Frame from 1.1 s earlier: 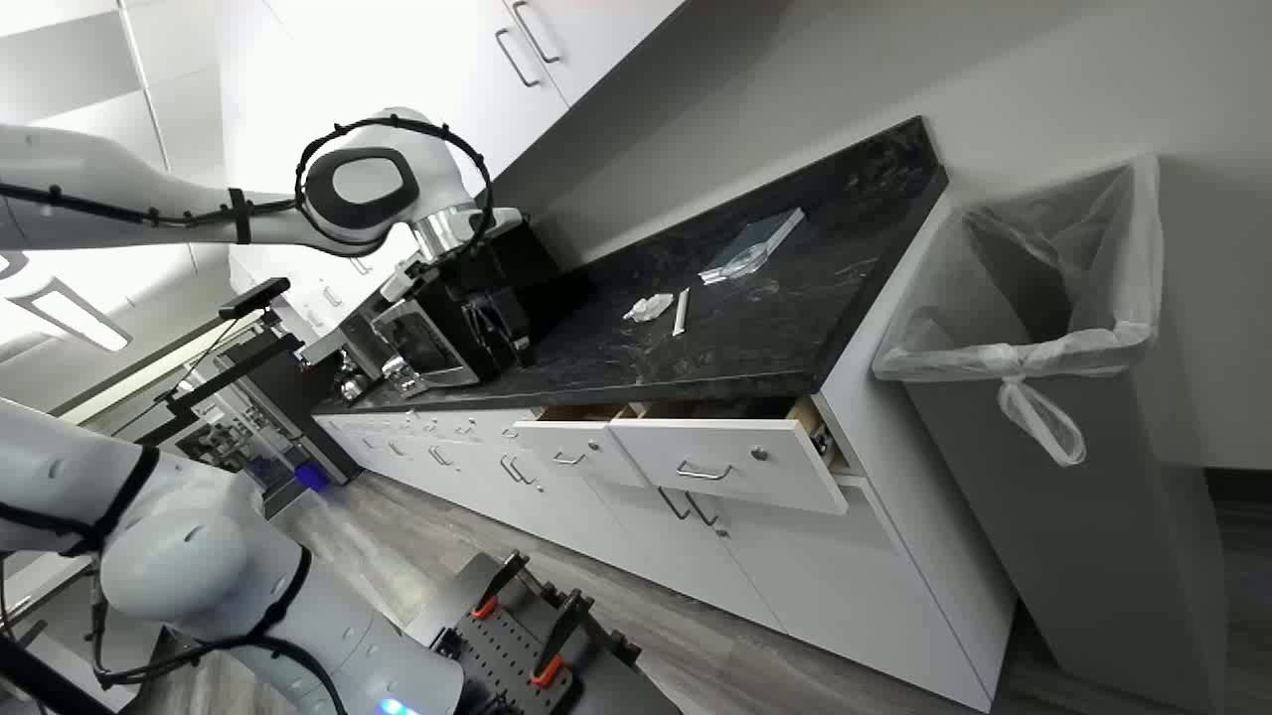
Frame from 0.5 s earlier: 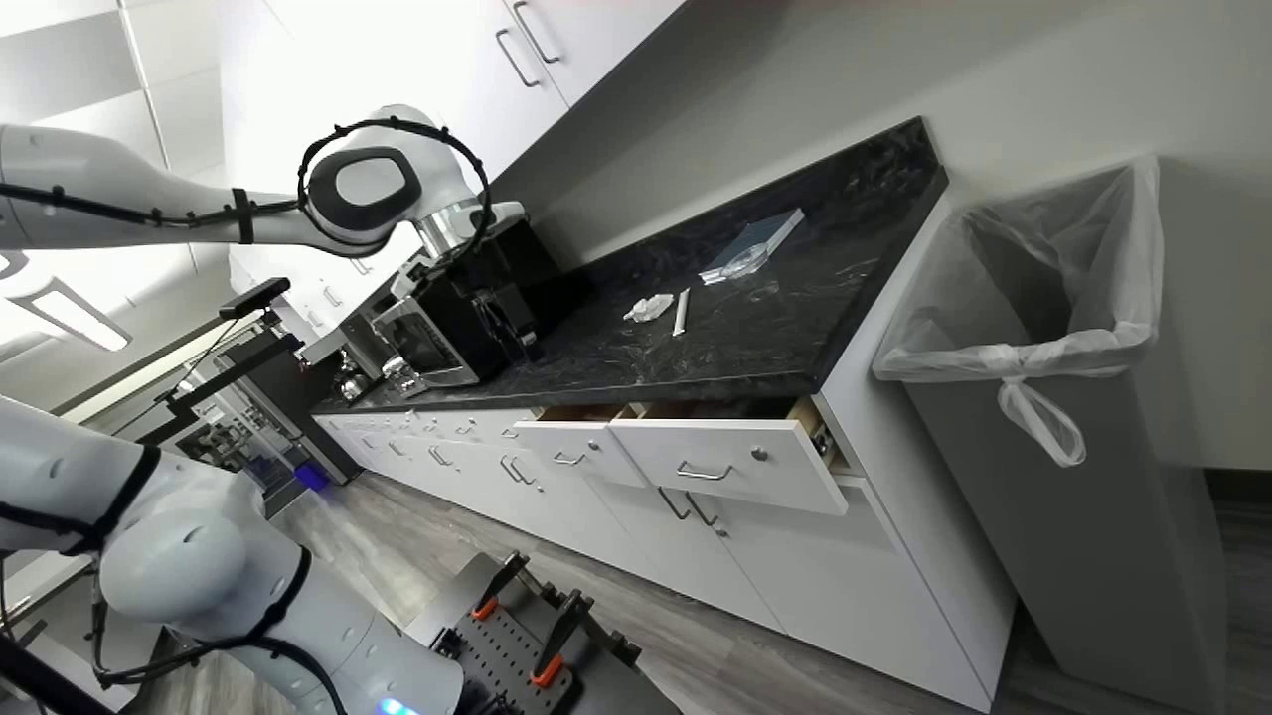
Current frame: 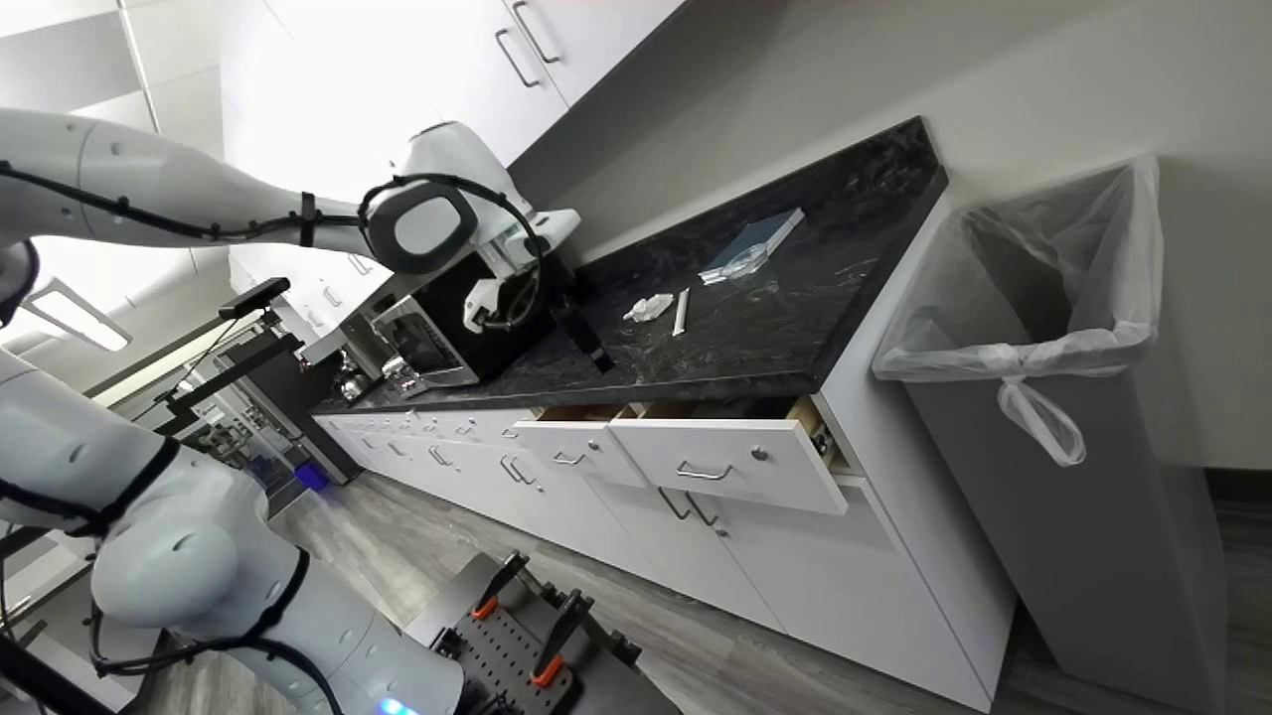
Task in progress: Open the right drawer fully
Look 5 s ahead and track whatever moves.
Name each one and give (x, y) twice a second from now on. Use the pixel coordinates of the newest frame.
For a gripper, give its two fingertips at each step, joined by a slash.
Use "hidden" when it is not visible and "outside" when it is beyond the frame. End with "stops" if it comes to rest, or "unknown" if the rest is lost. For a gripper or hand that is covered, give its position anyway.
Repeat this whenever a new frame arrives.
gripper: (609, 366)/(595, 349) (646, 391)/(634, 360) (651, 406)/(645, 363) (656, 415)/(650, 364) (652, 448)/(655, 394) (656, 460)/(664, 403) (679, 469)/(690, 410) (711, 477)/(721, 418) (728, 467)/(733, 426) (728, 471)/(734, 429) (722, 480)/(731, 423)

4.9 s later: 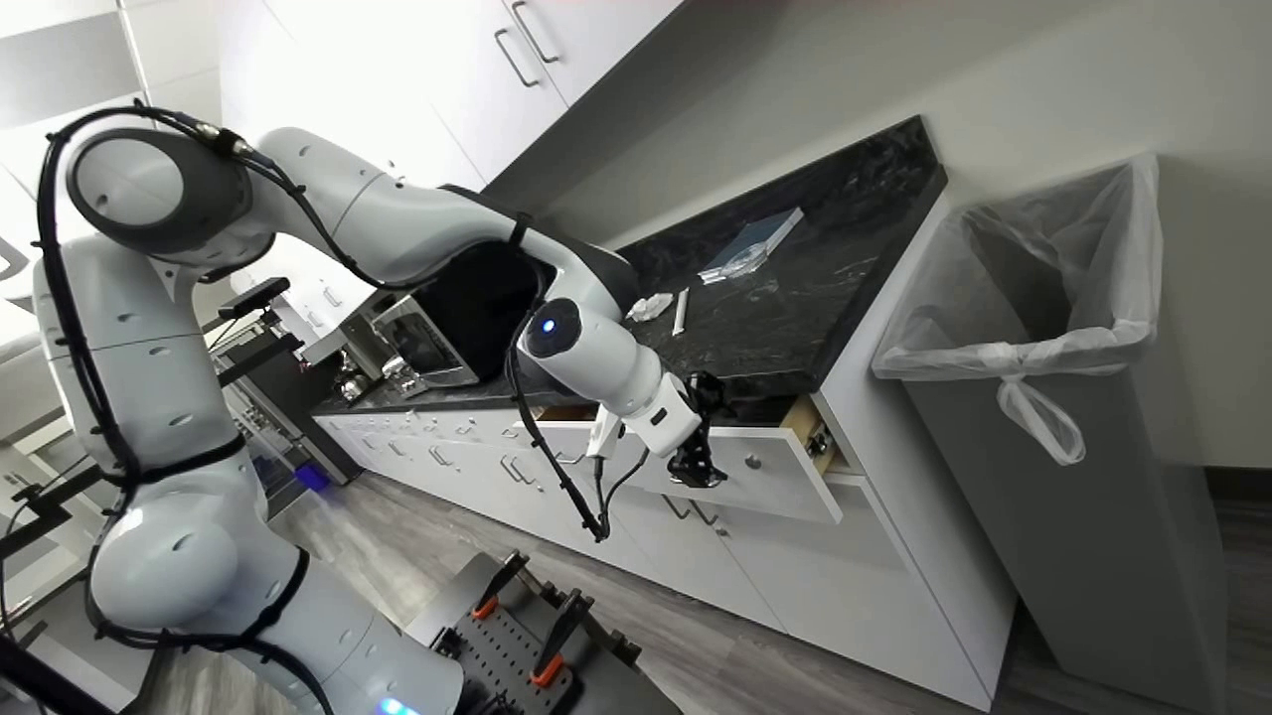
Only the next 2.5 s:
white-fronted wooden drawer: (723, 459) (723, 460) (716, 475) (702, 504) (695, 519) (694, 520)
gripper: (722, 479)/(731, 422) (727, 479)/(733, 441) (722, 480)/(727, 451) (659, 549)/(671, 517) (631, 580)/(647, 547) (632, 570)/(654, 507)

